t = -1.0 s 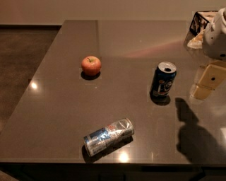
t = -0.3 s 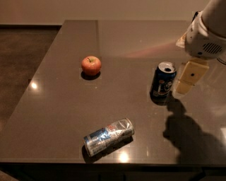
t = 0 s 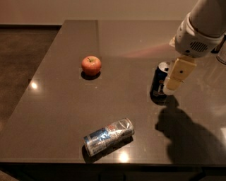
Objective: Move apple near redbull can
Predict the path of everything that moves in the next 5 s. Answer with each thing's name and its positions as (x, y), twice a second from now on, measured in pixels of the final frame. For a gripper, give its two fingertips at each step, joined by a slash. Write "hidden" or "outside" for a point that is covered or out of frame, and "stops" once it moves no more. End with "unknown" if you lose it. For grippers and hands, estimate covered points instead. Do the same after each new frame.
red apple: (91, 66) (91, 66) (91, 66) (91, 66) (91, 66) (91, 66) (91, 66) (89, 68) (94, 69) (106, 77) (111, 91)
robot gripper: (167, 93)/(170, 71) (151, 86)/(154, 65) (133, 81)/(138, 60) (115, 77)/(121, 58) (100, 78)/(108, 59) (89, 80)/(98, 60) (82, 82)/(91, 62) (83, 79)/(90, 65) (90, 79)/(96, 66) (101, 90)/(106, 75) (104, 105)/(110, 89)

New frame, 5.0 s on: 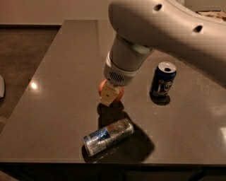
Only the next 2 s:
red apple: (111, 91) (111, 102) (110, 106) (109, 108) (107, 109)
robot gripper: (104, 105)/(110, 89) (103, 115)/(109, 99) (101, 119)/(108, 102) (99, 120)/(107, 102) (96, 122)/(106, 101)

